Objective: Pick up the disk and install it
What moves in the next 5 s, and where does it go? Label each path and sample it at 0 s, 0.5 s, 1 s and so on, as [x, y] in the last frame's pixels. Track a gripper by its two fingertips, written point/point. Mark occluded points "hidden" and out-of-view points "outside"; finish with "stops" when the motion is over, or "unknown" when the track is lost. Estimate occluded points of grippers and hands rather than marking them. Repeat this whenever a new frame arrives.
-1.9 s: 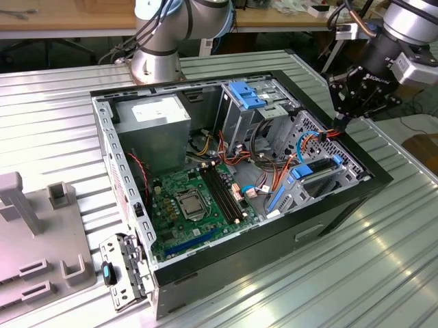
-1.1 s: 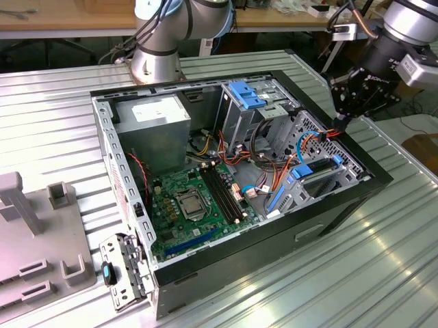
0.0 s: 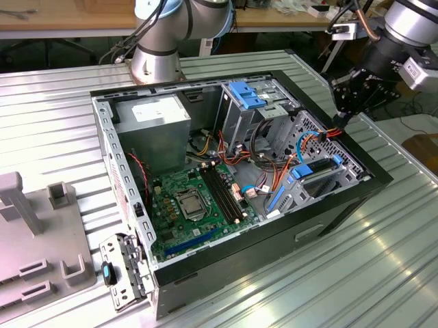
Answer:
gripper: [339, 121]/[339, 121] [338, 121]/[338, 121] [334, 121]/[343, 121] [335, 122]/[345, 121] [338, 123]/[348, 122] [336, 125]/[345, 123] [337, 125]/[346, 124] [336, 125]/[348, 124] [336, 125]/[349, 124] [340, 126]/[346, 125] [341, 126]/[345, 126]

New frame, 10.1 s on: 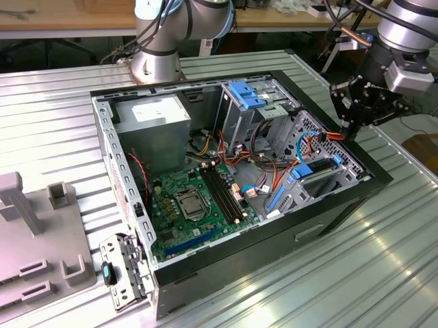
black SATA power connector with colored wires: [346, 137] [346, 137] [345, 137] [344, 138] [342, 138] [341, 139] [340, 139] [339, 140] stops
gripper: [346, 132]/[350, 133] [346, 133]/[349, 133] [345, 133]/[349, 134] [345, 134]/[348, 135] [342, 133]/[346, 134] [342, 133]/[346, 135] [342, 134]/[346, 135] [342, 135]/[345, 136] [341, 135]/[344, 137] stops

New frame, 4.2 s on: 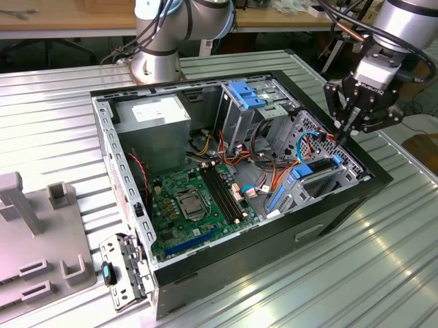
black SATA power connector with colored wires: [338, 140] [337, 140] [336, 141] [335, 141] [335, 141] [334, 142] [333, 144] [331, 145] [330, 147] [328, 149] [326, 150]
gripper: [341, 135]/[344, 137] [340, 136]/[343, 138] [338, 137]/[342, 138] [338, 137]/[341, 139] [338, 137]/[341, 139] [338, 138]/[341, 140] [337, 139]/[340, 141] [335, 141]/[338, 143] [333, 143]/[335, 145] [330, 145]/[333, 147] [330, 146]/[332, 148]

